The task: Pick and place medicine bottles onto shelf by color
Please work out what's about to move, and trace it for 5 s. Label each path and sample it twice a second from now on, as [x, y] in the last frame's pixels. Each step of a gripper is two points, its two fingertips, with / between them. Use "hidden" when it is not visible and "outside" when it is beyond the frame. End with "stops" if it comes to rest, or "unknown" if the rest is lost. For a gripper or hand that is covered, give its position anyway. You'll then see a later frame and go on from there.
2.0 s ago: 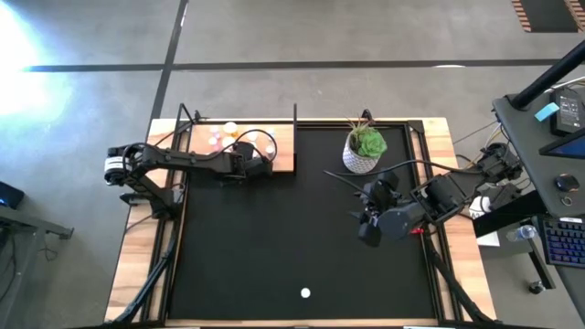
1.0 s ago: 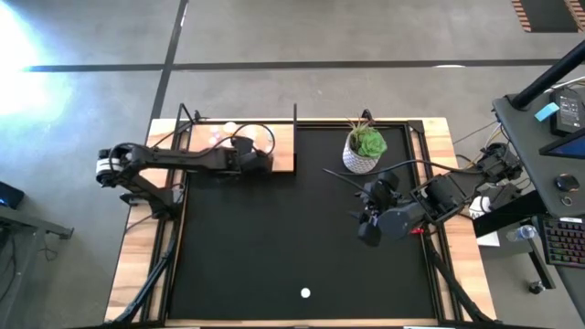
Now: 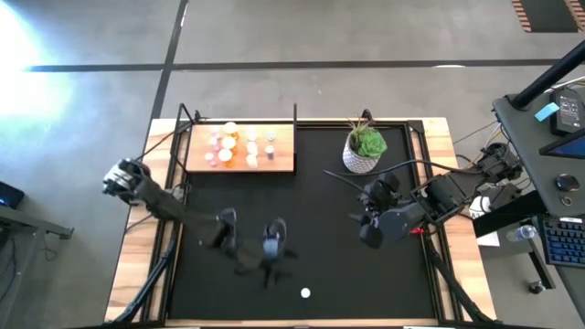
dark bottle with white cap: [305, 292] [305, 292] [305, 292] [305, 292] [305, 292] [308, 271] [292, 225] [274, 182] [272, 173] [270, 163] [269, 160]
left gripper: [296, 255]/[292, 275] [303, 284]/[296, 303] [307, 284]/[302, 303] [307, 286]/[303, 300] [306, 287]/[304, 297] [308, 267]/[307, 277] [291, 222]/[293, 231] [272, 181]/[278, 189] [270, 171]/[275, 180] [268, 162]/[272, 170] [266, 159]/[271, 167]
right gripper: [348, 215]/[356, 196] [350, 218]/[356, 200] [350, 218]/[356, 201] [350, 219]/[356, 201] [350, 219]/[356, 201] [353, 219]/[358, 200] [355, 211]/[362, 192] [355, 202]/[364, 184] [355, 198]/[364, 181] stops

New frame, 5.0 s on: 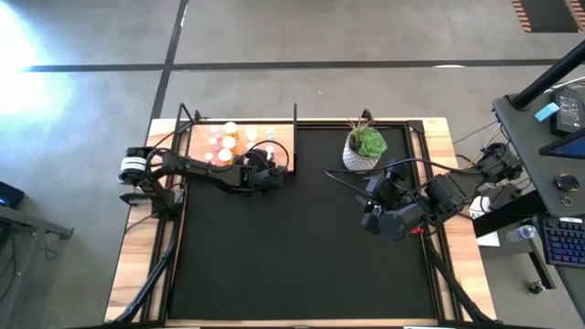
left gripper: [266, 159]/[271, 167] [267, 160]/[272, 168] [268, 161]/[273, 169] [267, 160]/[273, 171] [266, 159]/[273, 173] [265, 156]/[272, 171] [263, 152]/[269, 164] [250, 164]/[252, 179] [241, 174]/[242, 193] [244, 177]/[244, 196] [249, 182]/[249, 200]
right gripper: [354, 195]/[364, 178] [354, 195]/[364, 178] [354, 195]/[364, 178] [354, 195]/[364, 178] [354, 195]/[364, 178] [354, 194]/[364, 177] [356, 191]/[366, 175] [355, 201]/[361, 185] [353, 217]/[355, 202] [359, 219]/[359, 206] [367, 215]/[364, 204]

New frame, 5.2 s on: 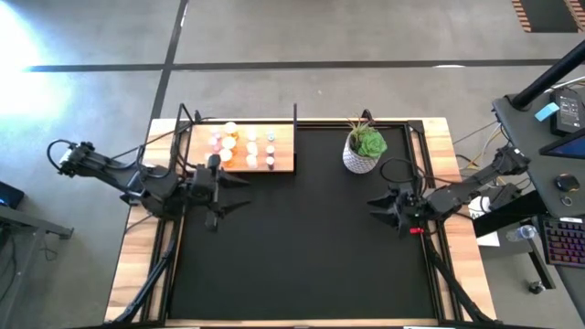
left gripper: [251, 184]/[251, 202] [262, 190]/[262, 208] [258, 192]/[257, 209] [245, 189]/[244, 205] [236, 185]/[237, 200] [229, 177]/[232, 191] [218, 168]/[219, 180] stops

